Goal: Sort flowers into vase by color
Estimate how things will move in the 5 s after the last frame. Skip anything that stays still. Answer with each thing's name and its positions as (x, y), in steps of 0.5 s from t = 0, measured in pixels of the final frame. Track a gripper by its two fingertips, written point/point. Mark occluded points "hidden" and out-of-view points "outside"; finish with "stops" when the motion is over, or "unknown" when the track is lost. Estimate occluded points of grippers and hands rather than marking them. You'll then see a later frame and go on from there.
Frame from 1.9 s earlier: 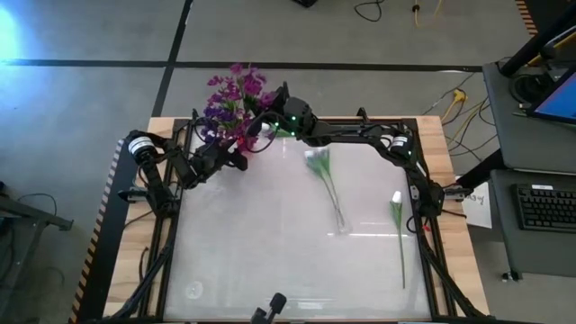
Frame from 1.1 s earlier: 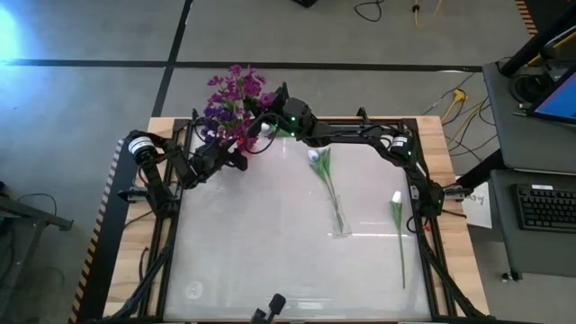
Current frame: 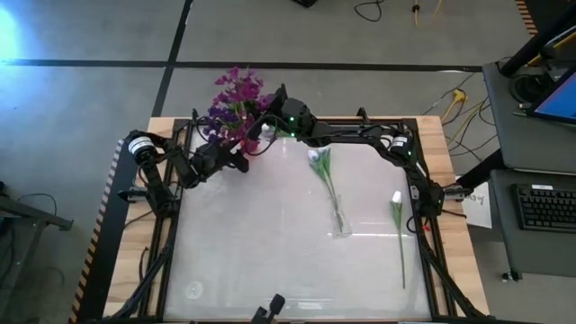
clear glass vase: (339, 219) (339, 219) (339, 219) (339, 219) (339, 219) (339, 219) (339, 219) (339, 219) (340, 218) (340, 217) (338, 206)
white tulip: (325, 180) (325, 180) (325, 180) (325, 180) (325, 180) (325, 180) (325, 180) (325, 180) (325, 180) (325, 180) (321, 169)
white tulip: (329, 176) (329, 176) (329, 176) (329, 176) (329, 176) (329, 176) (329, 176) (329, 176) (329, 176) (329, 176) (324, 164)
magenta flower sprig: (245, 103) (247, 107) (249, 110) (251, 112) stops
robot's right gripper: (245, 102)/(246, 100) (243, 107)/(249, 100) (243, 111)/(253, 99) (247, 114)/(259, 99) (254, 115)/(266, 100) (287, 133)/(302, 122) (322, 179)/(340, 171) (325, 201)/(342, 193) (324, 206)/(339, 199) (324, 205)/(333, 202) (321, 193)/(329, 188)

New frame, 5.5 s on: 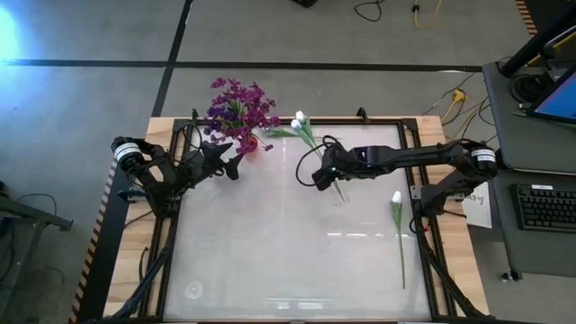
clear glass vase: (336, 187) (325, 157) (328, 153) (326, 156) (324, 159) (324, 160) (325, 161) (325, 161) (321, 160) stops
white tulip: (313, 149) (314, 118) (338, 119) (325, 124) (312, 129) (306, 139) (308, 144) (310, 141) (308, 134) (304, 137) (303, 140)
white tulip: (316, 144) (317, 109) (346, 125) (343, 131) (341, 137) (338, 143) (338, 146) (339, 146) (339, 134) stops
robot's left gripper: (233, 145)/(244, 154) (233, 145)/(244, 154) (233, 145)/(244, 154) (234, 145)/(244, 154) (243, 157)/(250, 163) (251, 195)/(253, 192) (250, 205)/(252, 195) (238, 226)/(236, 215) (242, 230)/(231, 238) (252, 220)/(248, 228) (253, 213)/(250, 222)
robot's right gripper: (320, 171)/(329, 166) (316, 150)/(324, 145) (320, 146)/(328, 139) (317, 147)/(325, 141) (315, 149)/(323, 142) (315, 149)/(322, 142) (317, 150)/(324, 142) (317, 149)/(325, 142) (313, 150)/(319, 143) stops

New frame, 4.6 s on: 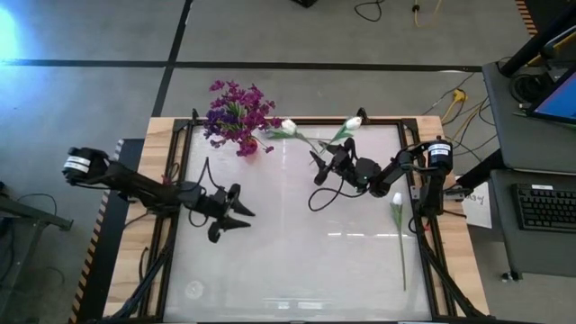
white tulip: (400, 230) (400, 230) (400, 230) (400, 230) (400, 230) (400, 230) (400, 230) (400, 230) (400, 230) (396, 231) (383, 217)
robot's left gripper: (254, 217)/(250, 226) (250, 212)/(247, 221) (243, 199)/(242, 208) (244, 199)/(242, 209) (244, 196)/(243, 205) stops
robot's right gripper: (310, 150)/(317, 142) (311, 149)/(318, 141) (311, 150)/(318, 142) (311, 150)/(318, 142) (310, 153)/(321, 141) (317, 158)/(328, 147) (345, 193)/(360, 189) (381, 233)/(399, 224) (390, 230)/(405, 219) (391, 226)/(397, 222) (383, 218)/(383, 217)

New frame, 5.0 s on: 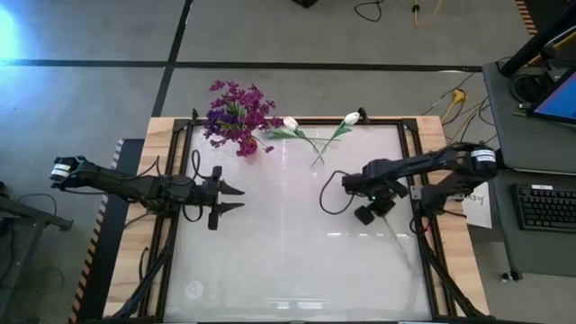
white tulip: (383, 217) (344, 176) (334, 133) (332, 129) (325, 132) (319, 134) (316, 136) (313, 138) stops
robot's left gripper: (244, 195)/(244, 204) (245, 193)/(246, 202) (246, 189)/(247, 198) (247, 189)/(247, 198) (247, 189)/(247, 198) (247, 189)/(247, 198) (247, 188)/(247, 197) (246, 181)/(247, 189) (245, 177)/(247, 186) stops
robot's right gripper: (383, 218)/(383, 217) (329, 172)/(329, 172) (336, 128)/(337, 128) (329, 121)/(330, 120) (324, 125)/(329, 120) (328, 124)/(338, 114) (354, 77)/(366, 71) (359, 83)/(366, 81) (367, 95)/(371, 94) (352, 117)/(354, 116) (337, 127)/(340, 123)

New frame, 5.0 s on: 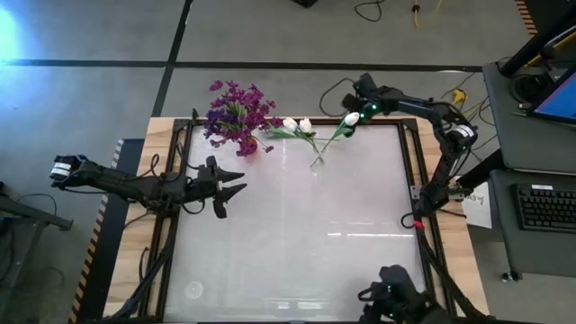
white tulip: (337, 134) (334, 140) (330, 146) stops
white tulip: (291, 135) (291, 135) (291, 135) (291, 135) (311, 132) (343, 135) (348, 151) (353, 168) (355, 177) (355, 174) (354, 171)
robot's right gripper: (337, 127)/(340, 123) (336, 139)/(338, 133) (333, 140)/(335, 133) (335, 143)/(336, 139) (350, 139)/(350, 139) (381, 166)/(381, 166) (383, 200)/(383, 200) (365, 212)/(375, 206) (350, 185)/(360, 180) (349, 182)/(352, 181) (350, 173)/(350, 173)

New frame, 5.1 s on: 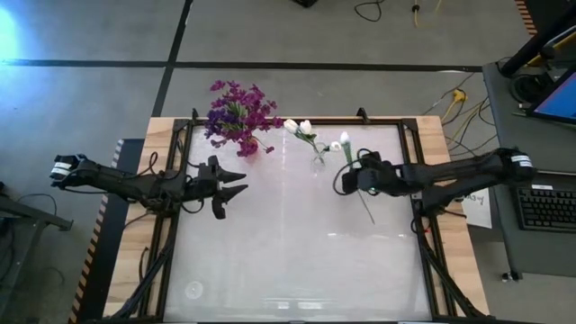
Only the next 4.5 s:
clear glass vase: (318, 161) (318, 161) (318, 161) (318, 159) (318, 156) (317, 150) stops
white tulip: (304, 138) (304, 138) (304, 138) (304, 137) (304, 134) (303, 126) stops
white tulip: (328, 149) (328, 149) (328, 149) (324, 149) (320, 147) (319, 147) (321, 141) stops
white tulip: (311, 139) (311, 139) (311, 139) (311, 137) (311, 134) (309, 127) stops
white tulip: (354, 170) (353, 142) (360, 107) (351, 103) (340, 106) (331, 125) (335, 136) stops
robot's left gripper: (246, 177)/(247, 185) (246, 177)/(248, 186) (246, 174)/(248, 184) (246, 174)/(248, 183) (248, 175)/(250, 184) (249, 176)/(251, 185) (249, 176)/(250, 185) (248, 175)/(250, 184) (245, 177)/(246, 186) (233, 194)/(231, 204)
robot's right gripper: (349, 170)/(350, 170) (355, 146)/(355, 146) (355, 110)/(355, 110) (345, 103)/(345, 103) (334, 110)/(335, 109) (329, 114)/(334, 111) (332, 120)/(340, 115) (339, 122)/(350, 114) (350, 126)/(357, 113) (362, 159)/(361, 141)

